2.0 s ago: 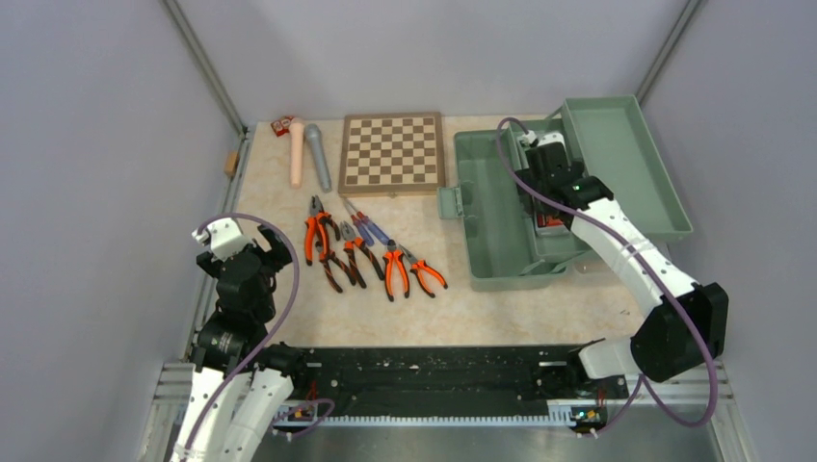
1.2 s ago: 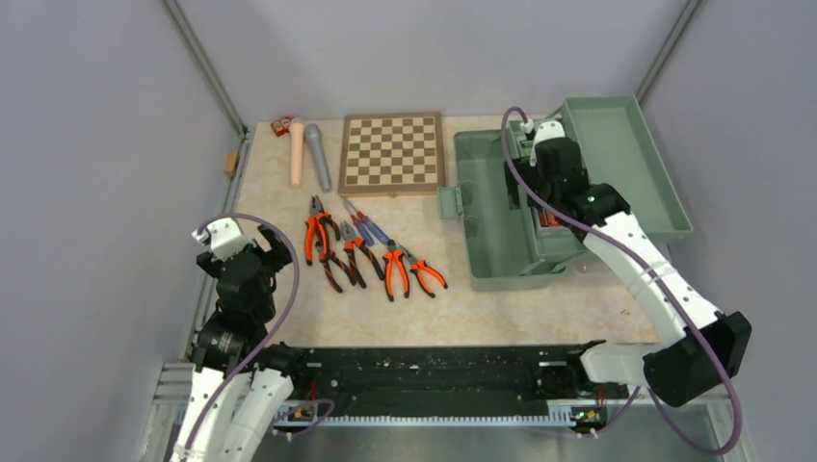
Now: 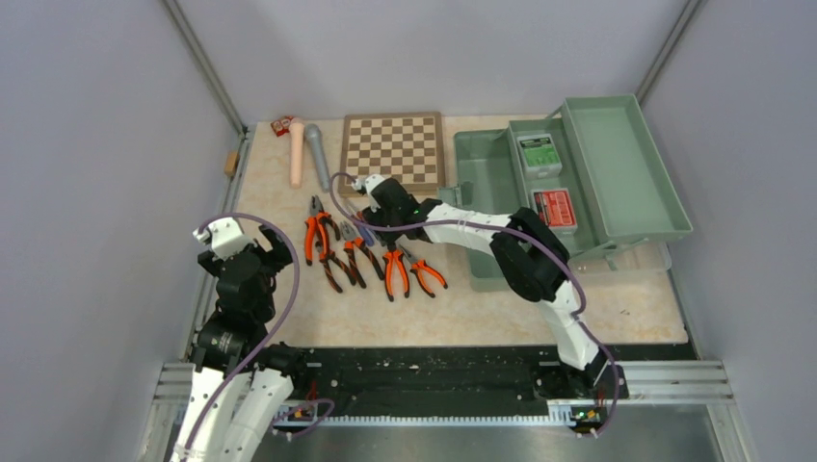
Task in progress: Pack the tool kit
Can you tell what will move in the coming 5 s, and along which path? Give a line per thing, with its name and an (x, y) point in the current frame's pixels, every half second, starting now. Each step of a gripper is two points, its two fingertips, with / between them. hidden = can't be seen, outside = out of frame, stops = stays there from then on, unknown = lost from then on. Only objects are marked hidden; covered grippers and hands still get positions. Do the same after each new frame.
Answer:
blue and red screwdriver: (371, 226) (371, 221) (375, 188) (441, 125) (545, 100) hidden hidden hidden (597, 163) stops
robot's right gripper: (377, 236)/(386, 228) (376, 234)/(383, 228) (382, 211)/(385, 207) (456, 154)/(462, 150) (581, 143)/(588, 142) (607, 171)/(614, 171) (594, 164)/(630, 170) (496, 157)/(530, 151) (392, 205)/(412, 194) (361, 224)/(374, 217) (359, 231)/(368, 225)

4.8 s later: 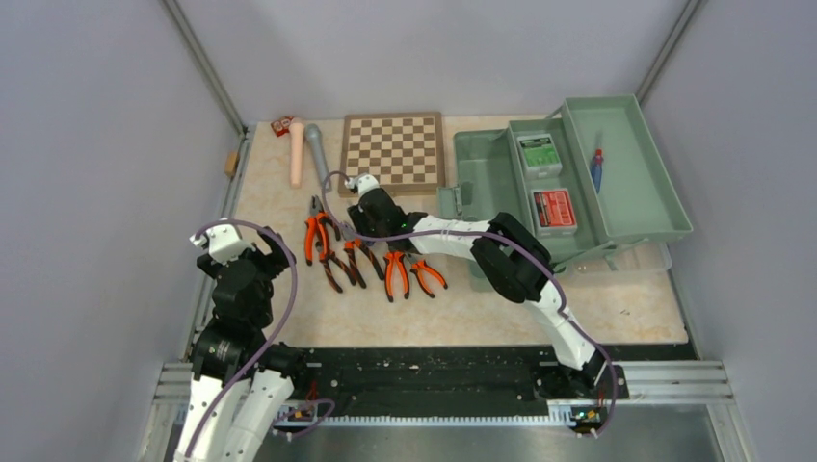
blue and red screwdriver: (361, 225) hidden hidden hidden hidden hidden hidden (629, 191) stops
robot's right gripper: (357, 231)/(369, 224) (373, 228)/(375, 227) (388, 188)/(390, 186) (507, 149)/(510, 148) (613, 160)/(616, 160) (608, 181)/(621, 183) (588, 169)/(621, 175) (469, 196)/(499, 186) (419, 264)/(436, 254) (418, 287)/(430, 279) (422, 281)/(423, 280)

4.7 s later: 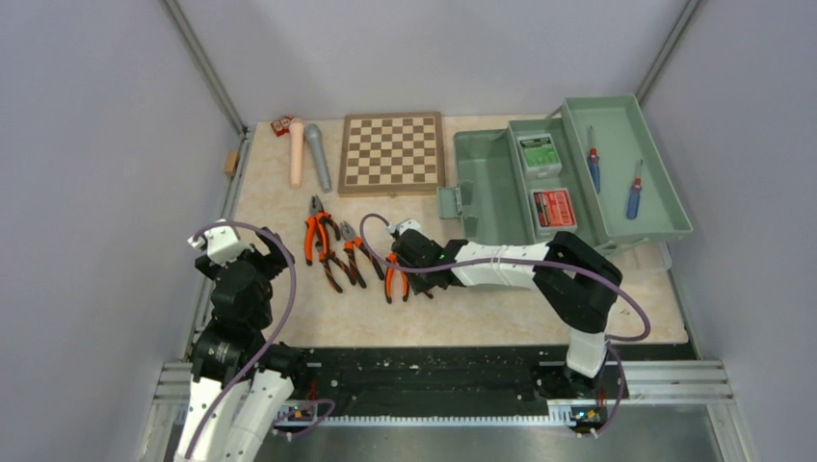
small orange long-nose pliers: (424, 272) hidden hidden hidden hidden (490, 198) stops
orange cutting pliers: (396, 271) (395, 272) (395, 273) (394, 274) (394, 274) (394, 274) (394, 274) (394, 274) (394, 274) (398, 274) (421, 248)
robot's right gripper: (415, 284)/(422, 280) (423, 274)/(424, 273) (425, 227)/(426, 226) (479, 187)/(481, 187) (487, 202)/(489, 202) (479, 187)/(499, 186) (436, 186)/(458, 182) (390, 252)/(409, 244) (395, 275)/(408, 269) (405, 273)/(407, 272) (420, 232)/(422, 231)

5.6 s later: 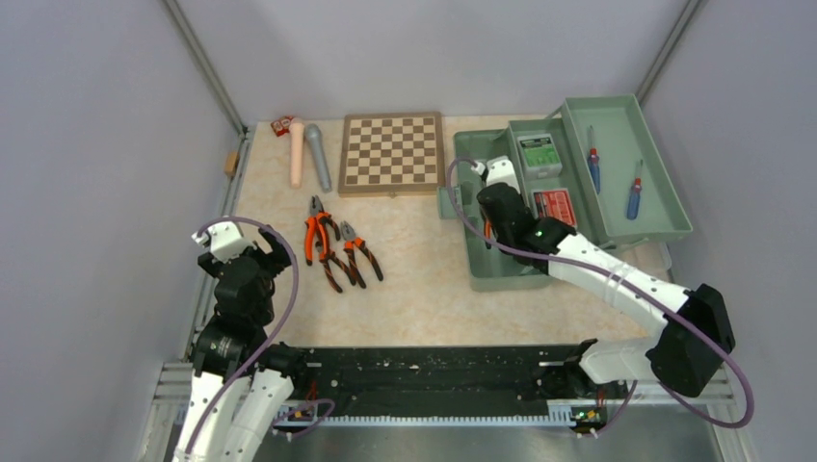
orange cutting pliers: (495, 221) (494, 243) (487, 250) stops
black and orange combination pliers: (360, 253) (360, 253) (360, 253) (360, 253) (360, 253) (360, 253) (373, 255) (392, 257) hidden (503, 226) (503, 226)
robot's right gripper: (508, 211)/(510, 210) (505, 236)/(506, 236) (490, 246)/(502, 242) (475, 214)/(498, 207) (404, 232)/(423, 221) (369, 258)/(384, 247) (380, 255)/(383, 254) (415, 241)/(417, 239) (487, 198)/(490, 197) (513, 212)/(516, 211) (508, 223)/(517, 221)

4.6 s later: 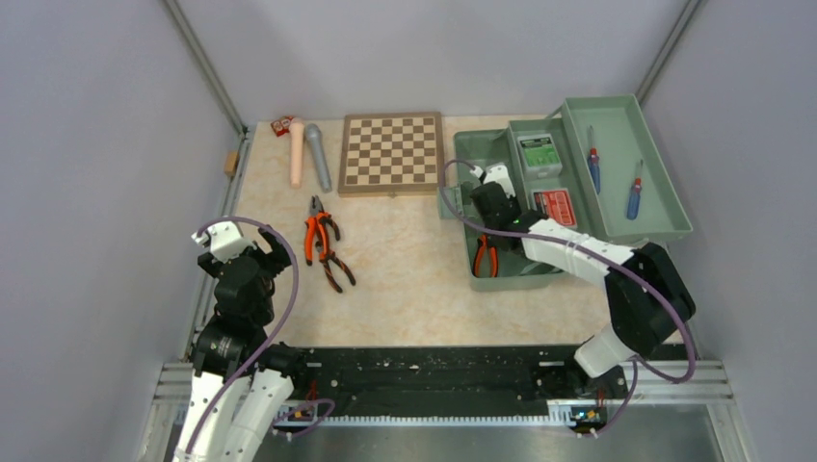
black and orange cutting pliers: (334, 265) (334, 265) (334, 265) (334, 265) (334, 265) (356, 273) (382, 269) (410, 236) hidden hidden hidden
robot's right gripper: (512, 218)/(515, 217) (501, 218)/(517, 215) (460, 200)/(485, 192) (368, 243)/(386, 230) (341, 266)/(354, 254) (350, 266)/(353, 263) (404, 275)/(407, 272) (446, 211)/(450, 209) (504, 174)/(508, 173) (501, 178)/(504, 176) (491, 172)/(509, 166)

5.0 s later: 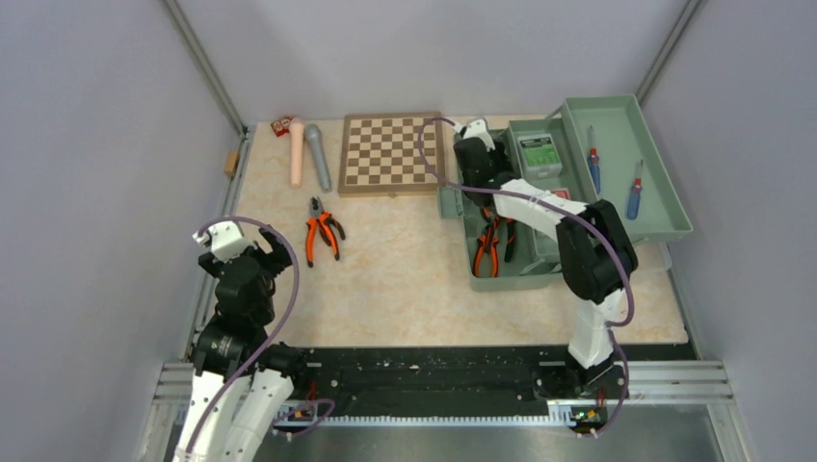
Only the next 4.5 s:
large orange pliers: (320, 235) (320, 235) (320, 235) (320, 235) (321, 235) (326, 241) (364, 237) (423, 216) (487, 201) (492, 204)
robot's right gripper: (489, 170)/(508, 164) (429, 175)/(453, 165) (361, 234)/(381, 225) (333, 244)/(350, 242) (325, 249)/(336, 249) (342, 253)/(346, 254) (371, 237)/(376, 236) (438, 190)/(443, 189) (496, 167)/(503, 166) (503, 192)/(509, 190)

